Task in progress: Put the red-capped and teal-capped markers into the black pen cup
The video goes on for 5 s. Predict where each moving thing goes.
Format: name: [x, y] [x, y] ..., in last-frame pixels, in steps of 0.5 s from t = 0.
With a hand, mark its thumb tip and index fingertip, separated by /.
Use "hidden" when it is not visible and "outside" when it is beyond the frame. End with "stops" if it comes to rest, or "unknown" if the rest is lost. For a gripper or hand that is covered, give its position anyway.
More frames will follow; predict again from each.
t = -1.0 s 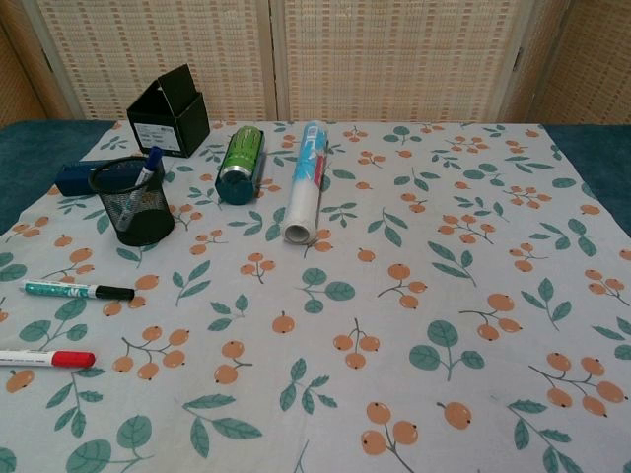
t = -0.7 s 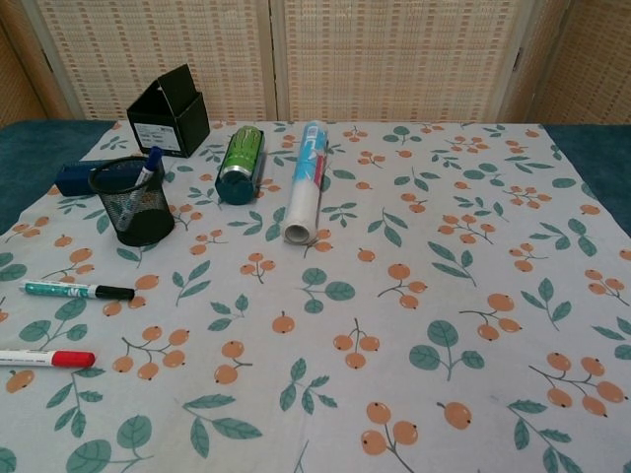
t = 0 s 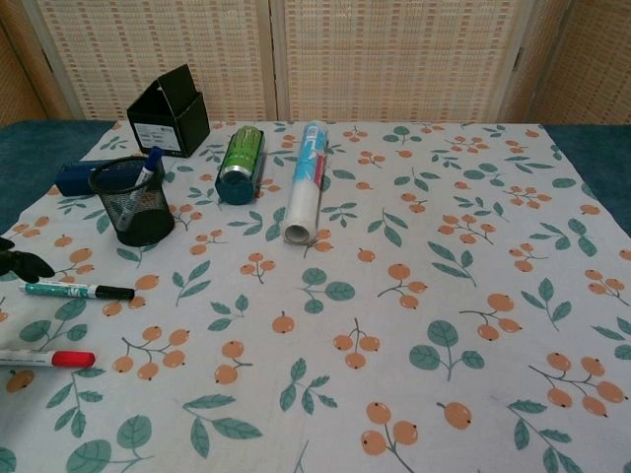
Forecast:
red-capped white marker: [37, 358] [37, 358] [30, 367] [13, 307] [31, 153] [115, 113] [125, 147] [133, 191] stops
left robot hand: [0, 350]/[52, 274] [52, 384]/[102, 327] [48, 382]/[87, 342] [38, 323]/[61, 301] [54, 159]/[65, 138] [123, 106]/[130, 83] [134, 138]/[142, 111] [110, 134]/[137, 68] [0, 212]/[36, 167] [52, 280]/[84, 243] [84, 302]/[113, 268]

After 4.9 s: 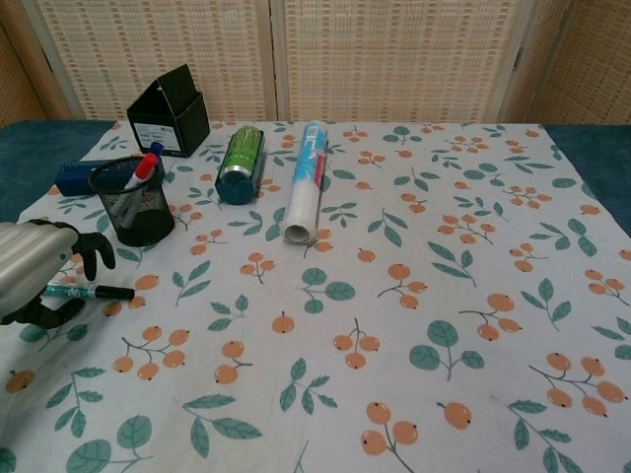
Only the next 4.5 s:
teal marker with black cap: [78, 291] [77, 292] [67, 287] [43, 213] [62, 101] [122, 122] [129, 154] [132, 183] [137, 180] [137, 180]
left robot hand: [82, 302]/[111, 267] [91, 304]/[117, 274] [88, 297]/[101, 283] [65, 223]/[76, 207] [77, 98]/[84, 71] [134, 115]/[140, 90] [147, 132]/[157, 108] [118, 134]/[143, 104] [0, 133]/[34, 84] outside

